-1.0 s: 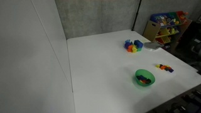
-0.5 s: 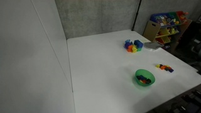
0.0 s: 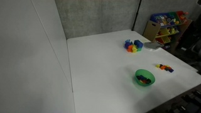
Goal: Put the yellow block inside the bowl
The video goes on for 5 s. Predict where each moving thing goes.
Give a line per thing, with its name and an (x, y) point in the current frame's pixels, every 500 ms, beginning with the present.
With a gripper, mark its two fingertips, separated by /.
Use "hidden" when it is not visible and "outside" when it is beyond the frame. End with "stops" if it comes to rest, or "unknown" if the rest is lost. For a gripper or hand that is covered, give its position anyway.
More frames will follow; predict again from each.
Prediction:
yellow block: (158, 66) (158, 66) (158, 66) (158, 66) (158, 66) (158, 66) (158, 66) (158, 66) (158, 67) (158, 67) (154, 64)
gripper: (192, 45)/(182, 52) (184, 50)/(176, 54) (177, 54)/(169, 56) (171, 58)/(163, 61) (168, 59)/(161, 61) (165, 60)/(158, 63) (162, 62)/(156, 65) (160, 64)/(154, 67) (162, 66)/(155, 68) (160, 67)/(156, 69) (155, 65)/(153, 66)

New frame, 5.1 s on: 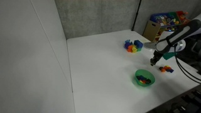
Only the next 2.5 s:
yellow block: (153, 64) (147, 64) (146, 70) (144, 75) (144, 79) (144, 79)
gripper: (154, 64)/(152, 65) (149, 64)/(147, 66) (151, 67)/(149, 70) (165, 60)/(159, 65) (179, 50)/(170, 53) (188, 46)/(177, 49)

